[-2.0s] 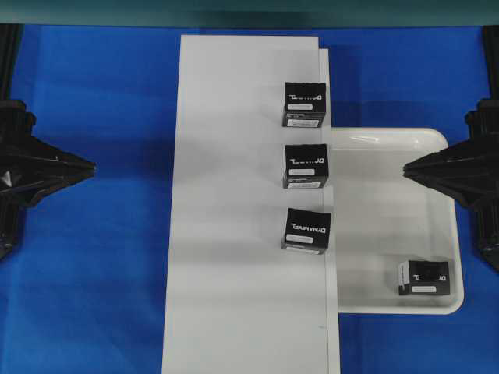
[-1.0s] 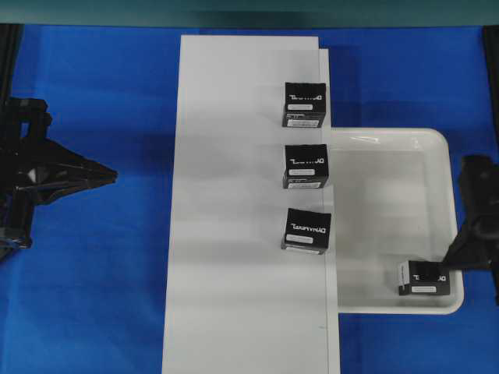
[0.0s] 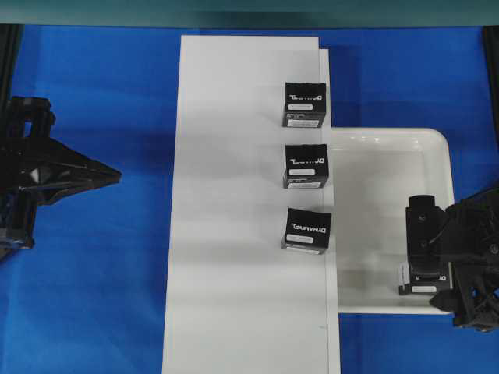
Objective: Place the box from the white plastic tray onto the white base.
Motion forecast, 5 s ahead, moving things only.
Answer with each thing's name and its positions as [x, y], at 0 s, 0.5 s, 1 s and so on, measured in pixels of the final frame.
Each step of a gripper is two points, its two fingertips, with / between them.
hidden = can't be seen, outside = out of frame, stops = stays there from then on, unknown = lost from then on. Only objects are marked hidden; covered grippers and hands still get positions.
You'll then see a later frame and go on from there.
black Dynamixel box: [424, 278] [424, 278] [424, 278] [424, 279] [425, 282] [395, 291] [342, 303] [315, 309] [308, 310] stops
robot's left gripper: [113, 180]/[113, 180] [113, 188]/[113, 188] [113, 186]/[113, 186] [115, 182]/[115, 182] [118, 181]/[118, 181] [117, 184]/[117, 184] [115, 200]/[115, 200] [104, 197]/[104, 197] [101, 202]/[101, 202] stops
robot's right gripper: [435, 311]/[430, 259] [437, 309]/[434, 253] [427, 306]/[424, 252] [431, 304]/[429, 252] [428, 304]/[427, 271] [413, 318]/[410, 279] [346, 330]/[346, 289] [315, 338]/[315, 299] [306, 336]/[307, 298] stops

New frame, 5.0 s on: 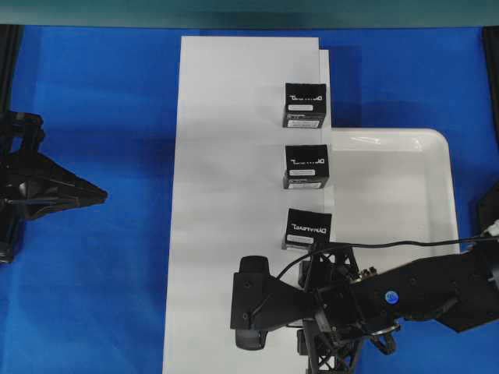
robot's left gripper: [97, 201]/[97, 201] [98, 201]/[98, 201] [98, 201]/[98, 201] [97, 201]/[97, 201] [85, 197]/[85, 197] [87, 199]/[87, 199] [87, 201]/[87, 201] [79, 197]/[79, 197] [65, 190]/[65, 190] [43, 186]/[43, 186] [41, 184]/[41, 184]
robot's right gripper: [307, 333]/[307, 296] [307, 331]/[307, 294] [305, 333]/[304, 296] [311, 340]/[311, 281] [312, 337]/[313, 275] [355, 319]/[354, 251] [397, 288]/[397, 220] [482, 231]/[474, 165] outside outside outside

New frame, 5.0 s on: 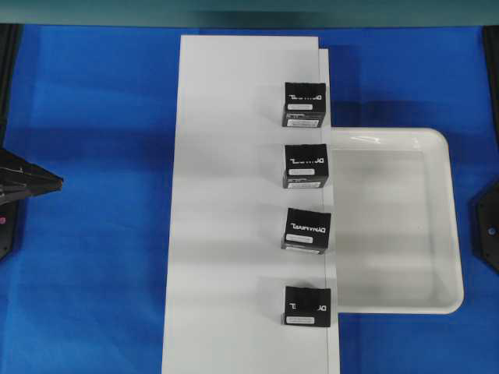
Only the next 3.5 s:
robot's left gripper: [41, 185]/[41, 185] [42, 186]/[42, 186] [44, 187]/[44, 187] [47, 189]/[47, 189] [47, 189]/[47, 189] [47, 189]/[47, 189] [50, 191]/[50, 191] [50, 192]/[50, 192]

